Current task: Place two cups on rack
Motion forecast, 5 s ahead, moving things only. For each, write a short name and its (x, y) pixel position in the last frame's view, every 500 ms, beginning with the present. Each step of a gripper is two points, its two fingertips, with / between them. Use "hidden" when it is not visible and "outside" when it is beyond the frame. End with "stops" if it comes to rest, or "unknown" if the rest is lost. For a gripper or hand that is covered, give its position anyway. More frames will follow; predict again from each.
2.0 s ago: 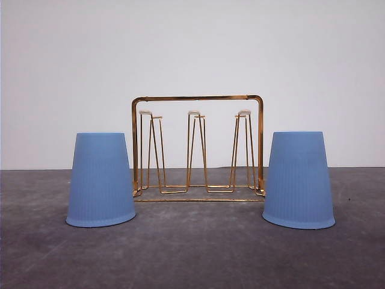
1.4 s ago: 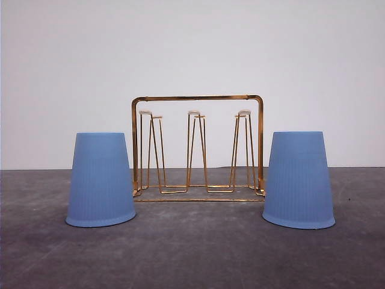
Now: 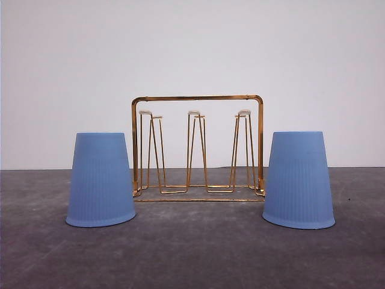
blue ribbed cup: (100, 179) (100, 179) (100, 179) (103, 159) (110, 96) (132, 61) (139, 126) (142, 141) stops
robot's left gripper: outside (15, 32)/(36, 5) (96, 121)/(123, 110) (109, 172)/(127, 170) (113, 115)/(127, 110) (137, 54)/(151, 49) (149, 128)/(163, 126) (134, 117)/(158, 111) (99, 90)/(125, 72) (26, 126)/(59, 107) (26, 125)/(59, 106)
robot's right gripper: outside outside outside outside outside outside outside outside (374, 52)/outside (277, 113)/(308, 126) (271, 172)/(293, 175)

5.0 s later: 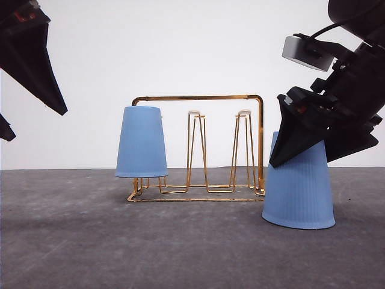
blue ribbed cup: (298, 180) (278, 132) (256, 80) (245, 139) stops
robot's left gripper: (26, 125)/(59, 106) (28, 124)/(61, 105) (31, 122)/(63, 102) (30, 122)/(64, 102) (29, 121)/(62, 100) outside/(0, 82) outside outside outside outside outside
robot's right gripper: (271, 172)/(293, 175) (268, 80)/(288, 88) (235, 66)/(254, 72) (218, 132)/(243, 137) (230, 115)/(262, 123) (275, 81)/(307, 94) (310, 109)/(336, 120) (321, 111)/(323, 112) stops

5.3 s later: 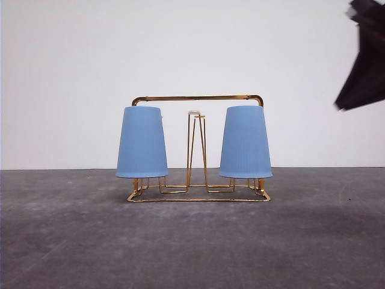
robot's right gripper: (325, 111)/(327, 112) outside outside stops

